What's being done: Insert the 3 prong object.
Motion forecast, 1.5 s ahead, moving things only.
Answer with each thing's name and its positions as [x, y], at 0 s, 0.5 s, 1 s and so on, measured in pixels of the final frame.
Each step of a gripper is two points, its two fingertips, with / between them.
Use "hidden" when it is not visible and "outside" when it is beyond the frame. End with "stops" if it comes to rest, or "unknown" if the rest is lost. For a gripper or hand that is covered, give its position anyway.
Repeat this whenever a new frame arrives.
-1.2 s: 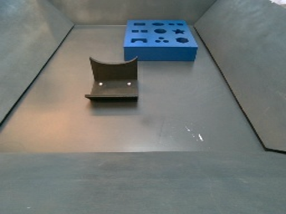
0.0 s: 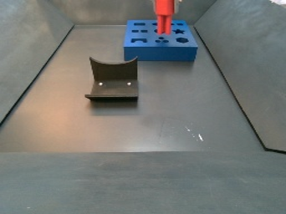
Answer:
red three-prong peg: [164, 12] [163, 20] [163, 20] [163, 29]
robot gripper: [155, 12]/[175, 13] [154, 19]/[174, 20] [153, 19]/[174, 20] [153, 29]/[173, 29]

